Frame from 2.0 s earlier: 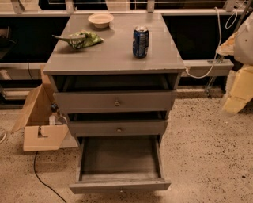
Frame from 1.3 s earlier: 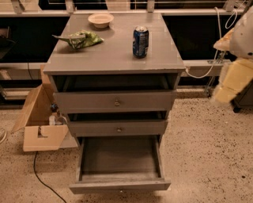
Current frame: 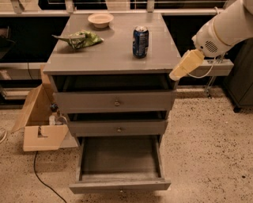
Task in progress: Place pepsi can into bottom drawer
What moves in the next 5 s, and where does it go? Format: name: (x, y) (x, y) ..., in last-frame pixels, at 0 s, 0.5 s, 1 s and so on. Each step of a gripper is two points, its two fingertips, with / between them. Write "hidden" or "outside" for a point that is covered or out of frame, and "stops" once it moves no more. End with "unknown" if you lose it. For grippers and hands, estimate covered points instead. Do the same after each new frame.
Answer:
blue pepsi can: (141, 42) (141, 42) (141, 42) (141, 42) (141, 42) (140, 42) (135, 42) (135, 39) (140, 37) (150, 48) (155, 61)
robot gripper: (172, 77)/(174, 71) (167, 74)/(169, 67) (153, 65)/(155, 59) (137, 59)/(141, 51) (129, 53)/(133, 45) (125, 49)/(131, 39) (125, 42)/(131, 34) (127, 38)/(133, 30) (132, 37)/(139, 26) (142, 51)/(148, 35) (147, 63)/(154, 47)

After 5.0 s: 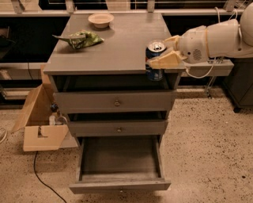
blue pepsi can: (155, 61) (154, 73) (151, 99) (146, 119) (142, 127) (138, 136) (136, 145) (134, 151) (133, 155) (131, 160) (130, 163)
robot gripper: (147, 63)/(154, 47) (145, 75)/(151, 60) (142, 101)/(146, 88) (138, 122)/(141, 110) (134, 130)/(138, 119) (131, 138)/(134, 128) (129, 147)/(132, 138) (127, 152)/(130, 144) (126, 156)/(129, 149) (124, 160)/(127, 154) (123, 163)/(126, 157)

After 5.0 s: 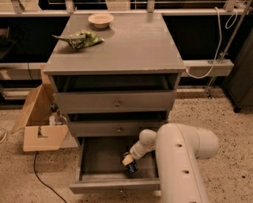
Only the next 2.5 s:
robot gripper: (123, 163)/(126, 157) (123, 165)/(126, 159) (123, 166)/(126, 159) (123, 166)/(127, 159) (123, 168)/(127, 158) (123, 170)/(127, 157)

